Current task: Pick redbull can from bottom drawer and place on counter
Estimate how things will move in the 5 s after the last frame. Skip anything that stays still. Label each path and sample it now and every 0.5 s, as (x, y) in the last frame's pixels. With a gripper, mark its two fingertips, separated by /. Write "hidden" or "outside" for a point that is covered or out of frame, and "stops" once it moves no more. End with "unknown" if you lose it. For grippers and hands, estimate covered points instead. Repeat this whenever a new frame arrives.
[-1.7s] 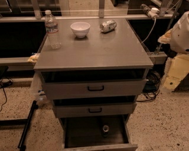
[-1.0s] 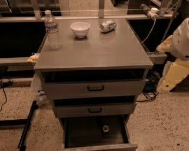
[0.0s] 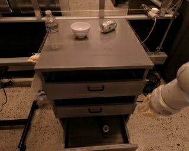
robot gripper with yellow fingers: (140, 112)/(139, 108) (139, 114)/(139, 110) (139, 116)/(138, 112) (134, 135)/(133, 131) (125, 150)/(124, 146) (123, 150)/(122, 147) (122, 150)/(121, 147) (119, 146)/(119, 142) (114, 142)/(114, 139) (113, 137)/(112, 135) (112, 136)/(112, 134)

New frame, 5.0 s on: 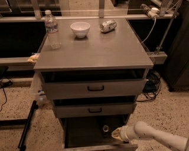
Red Bull can: (105, 131) (105, 131) (105, 131) (105, 131) (105, 131) (105, 131) (105, 131) (107, 132) (112, 133) (116, 132) (116, 129)
robot gripper with yellow fingers: (112, 136)/(112, 134) (112, 135)/(112, 133) (111, 136)/(112, 129) (109, 137)/(111, 124) (107, 138)/(110, 120) (104, 135)/(106, 120) (103, 134)/(104, 123) (104, 136)/(105, 127) (109, 136)/(110, 127) (112, 134)/(114, 124) (112, 132)/(113, 122)

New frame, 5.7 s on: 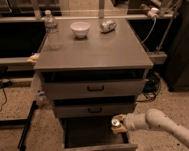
Red Bull can: (116, 126) (116, 117) (117, 112) (120, 105) (128, 88) (138, 69) (142, 57) (140, 52) (131, 45) (124, 41) (122, 42)
robot gripper with yellow fingers: (112, 129)/(113, 118) (111, 119)/(113, 108) (111, 114)/(113, 103) (114, 107)/(116, 95) (122, 89)/(125, 78) (131, 69)/(134, 57) (136, 56)/(139, 44) (134, 51)/(137, 39) (125, 44)/(128, 34) (118, 39)/(121, 30) (117, 39)/(120, 31)

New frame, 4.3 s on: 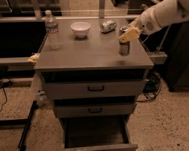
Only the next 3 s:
Red Bull can: (125, 41) (123, 41) (121, 42) (119, 43) (119, 45) stops
robot gripper with yellow fingers: (119, 39)/(121, 30) (117, 39)/(120, 31) (116, 39)/(119, 32) (114, 40)/(118, 33) (114, 43)/(118, 35) (114, 43)/(118, 35) (114, 45)/(118, 34)

